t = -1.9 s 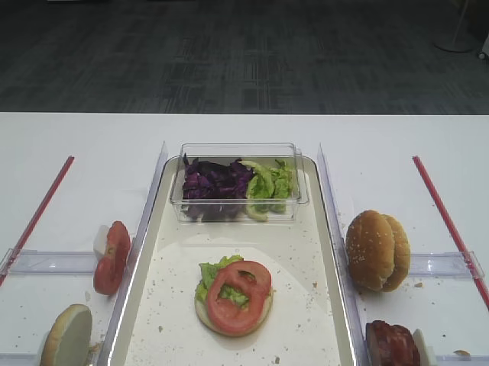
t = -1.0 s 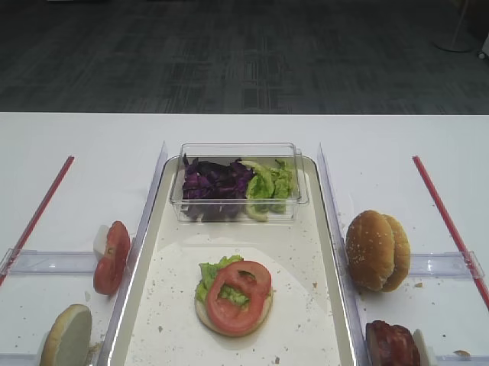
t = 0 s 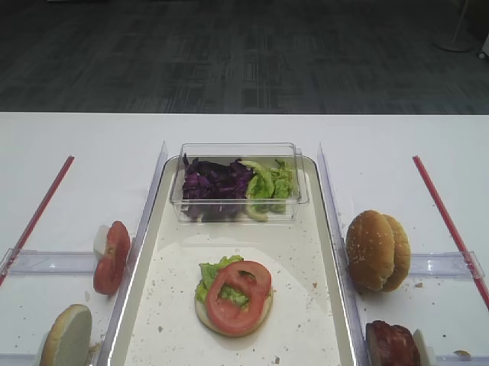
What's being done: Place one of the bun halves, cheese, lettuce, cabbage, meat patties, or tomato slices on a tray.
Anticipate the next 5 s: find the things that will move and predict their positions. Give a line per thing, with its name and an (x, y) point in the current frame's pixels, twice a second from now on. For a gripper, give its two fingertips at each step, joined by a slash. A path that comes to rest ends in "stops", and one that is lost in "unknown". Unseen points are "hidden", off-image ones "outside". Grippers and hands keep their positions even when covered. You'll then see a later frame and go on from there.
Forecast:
robot's right gripper: outside outside outside outside outside (448, 309)/outside outside/(458, 360) outside outside (329, 364)/(385, 354) outside/(385, 356)

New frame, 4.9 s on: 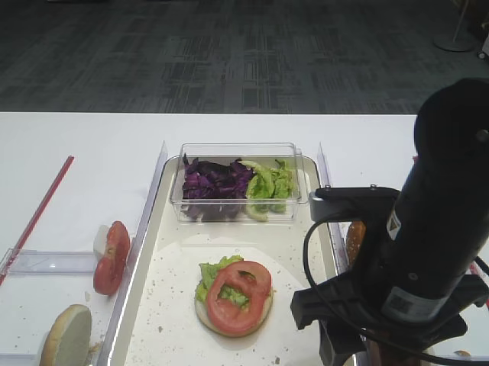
round pink meat slice: (374, 348) (374, 348) (374, 348) hidden hidden hidden hidden (371, 348) (371, 348) (372, 347) (366, 329)
robot's right gripper: outside/(386, 356) outside/(385, 359) outside outside outside/(384, 363) (368, 364)/(381, 362) (370, 364)/(382, 362) (369, 355)/(381, 353) (370, 354)/(382, 351) (373, 353)/(385, 351) (357, 319)/(369, 317)

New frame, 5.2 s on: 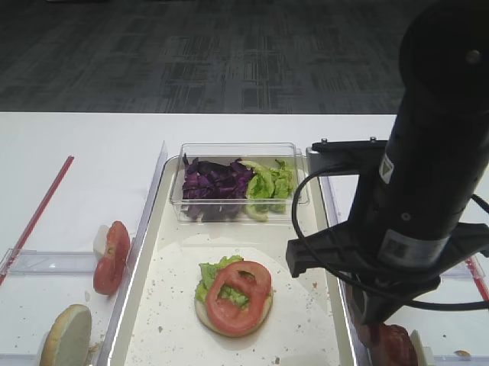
round pink meat slice: (362, 317) (322, 294) (290, 257) (242, 267) (202, 273) (240, 258) (237, 263) (234, 277) (233, 284) (235, 285) (237, 287)
robot's right gripper: (357, 318)/(369, 316) (321, 299)/(332, 297) (290, 256)/(299, 256) (237, 264)/(245, 267) (213, 264)/(220, 268) (249, 249)/(256, 253) (246, 255)/(252, 260) (241, 268)/(246, 273) (242, 276)/(247, 281) (242, 277)/(247, 282) (245, 280)/(251, 285)

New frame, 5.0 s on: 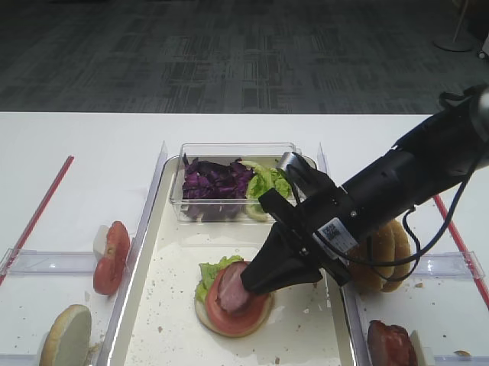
round pink meat slice: (237, 287) (237, 287) (238, 288) (240, 290) (243, 293) (246, 295) stops
robot's right gripper: (245, 280)/(251, 285) (245, 280)/(251, 285) (244, 279)/(253, 286) (237, 274)/(258, 289) (231, 268)/(257, 288) (233, 254)/(263, 274) (234, 227)/(266, 245) (247, 179)/(283, 192) (285, 154)/(322, 154) (337, 131)/(376, 118) (343, 130)/(384, 118)

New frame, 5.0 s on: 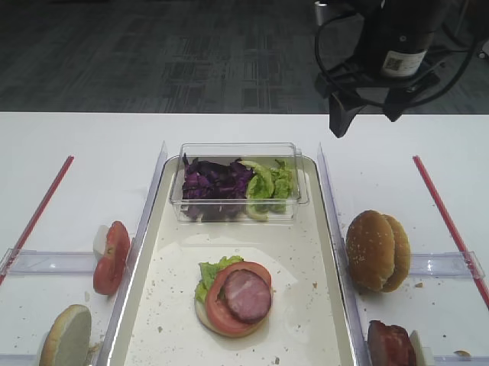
robot's right gripper: (341, 130)/(381, 118) (404, 117)/(448, 109) (450, 110)/outside (446, 101)/outside outside outside outside outside stops

